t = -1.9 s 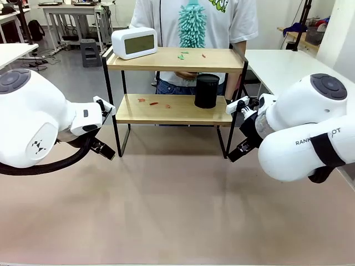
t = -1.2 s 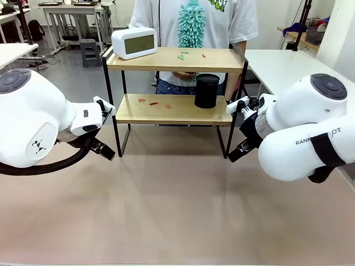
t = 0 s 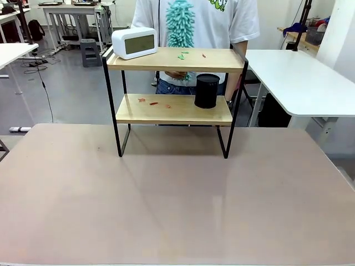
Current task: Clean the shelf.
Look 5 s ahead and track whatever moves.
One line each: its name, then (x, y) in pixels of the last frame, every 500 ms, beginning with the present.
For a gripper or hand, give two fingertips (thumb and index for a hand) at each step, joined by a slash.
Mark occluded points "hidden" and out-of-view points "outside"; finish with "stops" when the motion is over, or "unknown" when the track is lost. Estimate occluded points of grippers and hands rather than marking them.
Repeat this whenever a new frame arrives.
turquoise microfiber duster: (180, 21) (134, 42) (88, 63) (88, 63) (87, 62) (87, 64) (88, 64) (90, 65) (88, 64) (58, 59) (15, 69)
hand on the left: (183, 69)/(187, 74) outside outside outside outside outside outside outside outside (122, 113)/(119, 119) (140, 120)/(138, 127)
hand on the right: (223, 114)/(225, 122) (222, 114)/(224, 122) (222, 114)/(223, 122) (221, 115)/(222, 123) (220, 116)/(219, 125) (219, 117)/(217, 126) (217, 117)/(216, 126) (217, 117)/(216, 126) (215, 117)/(214, 126) (211, 117)/(210, 126) (197, 103)/(194, 109)
robot's left gripper: outside outside outside outside (40, 46)/(42, 76) (70, 52)/(72, 82) (78, 64)/(79, 73) (79, 70)/(79, 71) (79, 72)/(79, 75) (47, 54)/(46, 58) outside

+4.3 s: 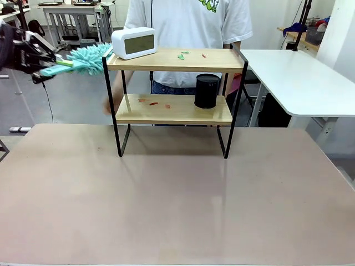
turquoise microfiber duster: (85, 61) (17, 55) (12, 91) (8, 120) (8, 120) (7, 104) (4, 84) (14, 9) (54, 7) (81, 10) (109, 30)
white digital clock: (135, 43) (135, 43) (135, 43) (135, 42) (139, 36) hidden hidden hidden hidden hidden hidden
hand on the left: (110, 109)/(106, 114) (141, 120)/(138, 127) (139, 120)/(137, 127) (138, 120)/(136, 127) (139, 120)/(137, 127) (140, 120)/(137, 127) (140, 120)/(138, 127) (140, 120)/(138, 127) (140, 120)/(138, 127) (142, 120)/(140, 127) (152, 120)/(150, 127)
hand on the right: (214, 117)/(212, 126) (207, 117)/(205, 125) (182, 83)/(177, 84) (161, 52)/(155, 48) (158, 30)/(155, 35) (161, 17)/(160, 20) (167, 6)/(165, 6) (168, 2)/(166, 0) (167, 2)/(164, 0) (167, 2)/(165, 0) (181, 2)/(179, 0)
robot's left gripper: (73, 66)/(73, 70) outside outside outside outside outside outside outside (80, 32)/(76, 32) (58, 17)/(53, 17) (99, 48)/(94, 48)

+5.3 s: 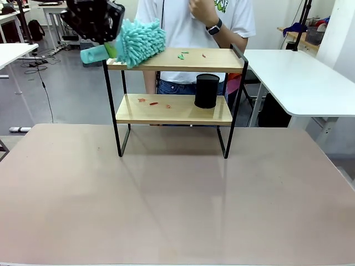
turquoise microfiber duster: (129, 45) (159, 49) (174, 56) (166, 53) (129, 38) (45, 39) (2, 89) (4, 106) stops
white digital clock: hidden hidden hidden hidden hidden hidden hidden (183, 21) (156, 43) stops
black cylindrical pen holder: (206, 91) (206, 91) (206, 91) (206, 91) (206, 91) (206, 91) (206, 91) (206, 91) (206, 91) (206, 91) (197, 40)
thin green paper scrap: (185, 53) hidden hidden hidden (278, 168) stops
crumpled green paper scrap: (181, 57) hidden hidden hidden (236, 177) stops
small red paper scrap: (204, 55) (205, 56) hidden hidden (240, 173) stops
hand on the right: (191, 2)/(189, 0) (195, 1)/(193, 0) (194, 3)/(192, 0) (194, 4)/(193, 0) (197, 4)/(195, 0) (197, 3)/(195, 0) (194, 4)/(192, 1) (180, 10)/(176, 6) (158, 35)/(154, 27) (188, 80)/(204, 74) (188, 41)/(199, 37)
robot's left gripper: (113, 57)/(108, 57) (144, 62)/(140, 63) (157, 62)/(154, 62) (114, 65)/(114, 66) (102, 48)/(101, 49) outside outside outside stops

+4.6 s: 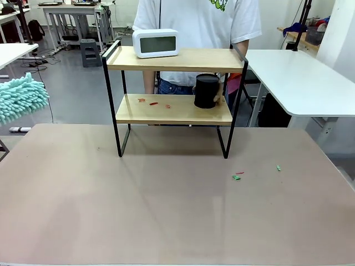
turquoise microfiber duster: (3, 103) (5, 105) (10, 128) (9, 137) (8, 145) (10, 146) (54, 145) (99, 131) (103, 117) (107, 116) (113, 112)
black cylindrical pen holder: (206, 91) (195, 27) (179, 3) (174, 5) (168, 7) (174, 5) (188, 4) (203, 3) (207, 3) (206, 3) (202, 3)
hand on the left: (157, 120)/(155, 127) (153, 120)/(151, 127) (147, 120)/(145, 127) (143, 120)/(141, 127) (139, 120)/(137, 127) (142, 120)/(140, 127) (151, 120)/(149, 127) (159, 120)/(157, 127) stops
hand on the right: (194, 89)/(214, 84) (186, 29)/(196, 26) (174, 6)/(178, 2) (168, 7)/(172, 1) (163, 8)/(167, 1) (169, 7)/(174, 1) (184, 6)/(188, 2) (198, 5)/(202, 3) (202, 5)/(207, 3) (200, 6)/(204, 4) (197, 6)/(200, 4)
robot's left gripper: outside outside outside outside outside outside (9, 176)/(5, 175) (86, 150)/(81, 150) (85, 140)/(80, 140) (89, 142)/(85, 141) (100, 137)/(96, 137)

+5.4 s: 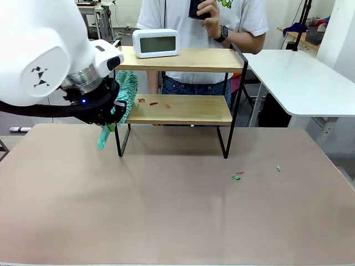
turquoise microfiber duster: (120, 105) (132, 106) (145, 106) (166, 116) (165, 124) (123, 94) (80, 75) (47, 80) (14, 85) (1, 88) (1, 89)
black cylindrical pen holder: (201, 3) (200, 4) (199, 5) (198, 6) (198, 6) (200, 6) (200, 20) (197, 43) (195, 67) (195, 81) (198, 90)
pink paper scrap: (141, 100) (153, 101) (165, 102) hidden (218, 153) (221, 171) stops
thin red paper scrap: (154, 104) (159, 104) (165, 105) hidden (216, 178) stops
small pink paper scrap: (168, 106) (168, 106) (168, 106) (195, 115) (210, 159) (211, 176) stops
hand on the right: (195, 6)/(199, 4) (194, 6)/(199, 3) (194, 7)/(199, 1) (193, 7)/(198, 1) (193, 7)/(199, 1) (195, 7)/(202, 2) (195, 20)/(201, 17) (192, 42)/(199, 42) (190, 64)/(197, 67) (194, 77)/(199, 82) (202, 84)/(205, 91)
robot's left gripper: (112, 130)/(108, 130) (119, 129)/(115, 129) (134, 128)/(130, 128) (150, 133)/(147, 133) (138, 140)/(136, 140) (97, 119)/(96, 118) outside outside outside stops

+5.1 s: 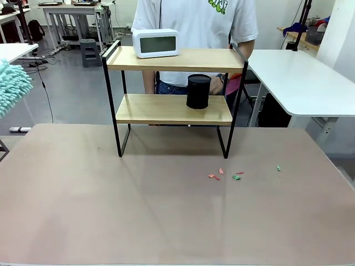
turquoise microfiber duster: (1, 89) (42, 75) (91, 76) (110, 108) (139, 126) (146, 118) (151, 118) (153, 119) (153, 119) (165, 108) (182, 94)
hand on the left: (157, 120)/(155, 127) (161, 120)/(159, 127) (169, 120)/(167, 127) (176, 120)/(174, 127) outside outside outside outside outside outside outside
hand on the right: (204, 86)/(206, 93) (225, 116)/(226, 124) (229, 120)/(230, 128) (233, 124)/(236, 131) outside outside outside outside outside outside outside
robot's left gripper: outside (34, 86)/(33, 87) (39, 105)/(41, 105) (56, 142)/(59, 142) (72, 139)/(75, 139) (80, 130)/(82, 131) (83, 131)/(86, 132) (83, 131)/(85, 132) (73, 125)/(88, 131) (68, 110)/(84, 120) outside/(4, 80)
robot's right gripper: outside (336, 54)/(344, 24) (320, 54)/(327, 25) (280, 62)/(283, 35) (229, 76)/(240, 46) (233, 114)/(251, 95) (236, 120)/(249, 109) (236, 122)/(247, 114) (239, 122)/(242, 119) (239, 121)/(243, 119) (274, 88)/(278, 84)

